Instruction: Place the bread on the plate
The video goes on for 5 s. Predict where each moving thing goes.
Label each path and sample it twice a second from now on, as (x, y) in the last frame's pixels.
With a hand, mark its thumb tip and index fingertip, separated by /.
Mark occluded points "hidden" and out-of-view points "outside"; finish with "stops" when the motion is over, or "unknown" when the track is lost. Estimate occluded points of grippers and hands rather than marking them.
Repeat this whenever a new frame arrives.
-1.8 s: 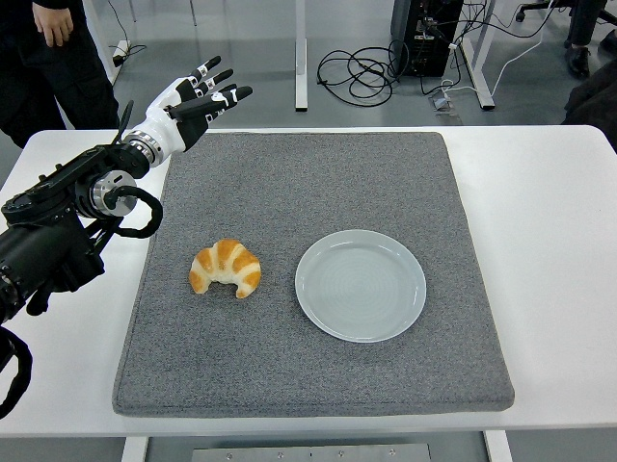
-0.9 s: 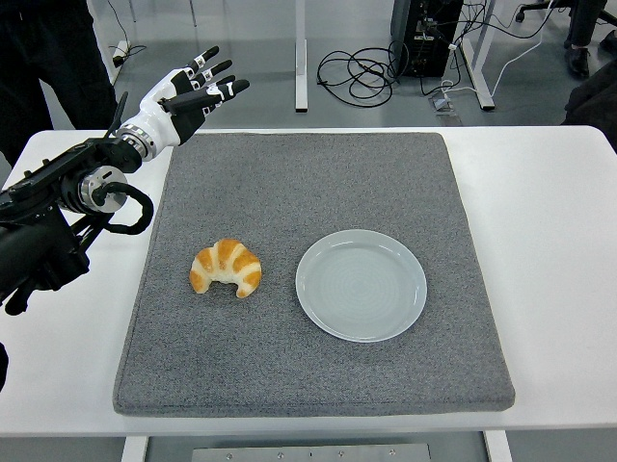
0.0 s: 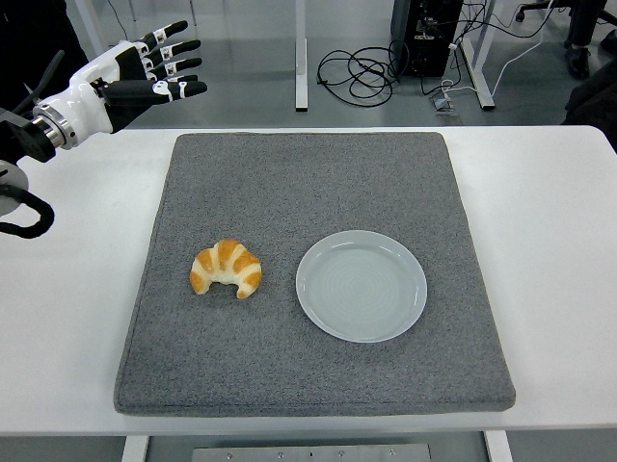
croissant: (226, 268) (226, 268) (226, 268) (226, 268) (226, 268) (226, 268) (226, 268) (226, 268) (226, 268) (229, 252) (228, 172)
white and black robot hand: (205, 88)/(186, 24) (154, 154)/(163, 48) (181, 234)/(220, 137) (201, 288)/(249, 206) (218, 295)/(262, 215) (227, 296)/(268, 218) (230, 292)/(268, 215) (236, 288)/(270, 214) (236, 288)/(266, 226) (238, 272)/(266, 233) (238, 192)/(266, 161)

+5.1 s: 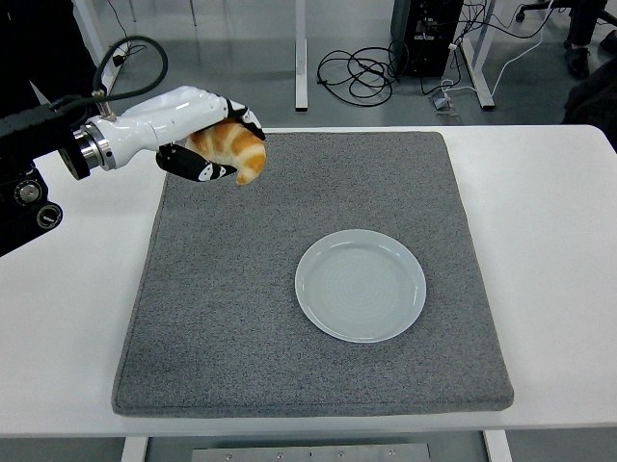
croissant: (226, 149) (233, 138) (252, 140) (369, 191) (415, 220) (398, 253) (381, 280) (368, 279) (371, 279) (377, 275) (377, 275)
white and black robot hand: (236, 169)/(264, 138) (243, 159)/(273, 127) (262, 161)/(293, 129) (371, 207)/(411, 184) (412, 234)/(454, 216) (397, 265)/(435, 248) (380, 292)/(414, 277) (368, 290)/(401, 274) (371, 291)/(416, 268) (375, 275)/(455, 222) (379, 205)/(460, 131)

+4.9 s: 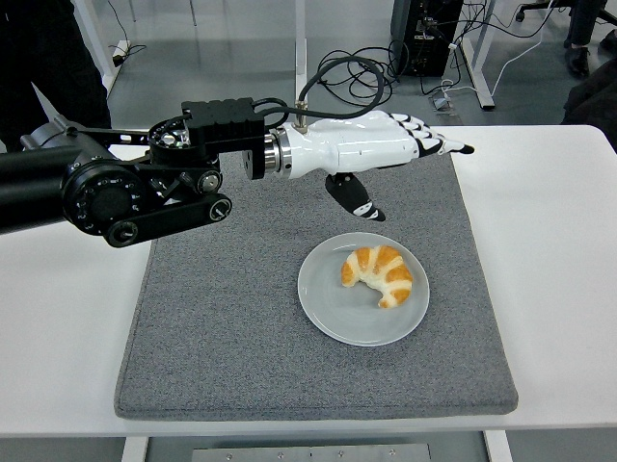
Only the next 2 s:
white and black robot hand: (384, 218)/(472, 150) (365, 166)/(424, 75) (323, 118)/(335, 24) (271, 86)/(236, 20) (262, 76)/(221, 31)

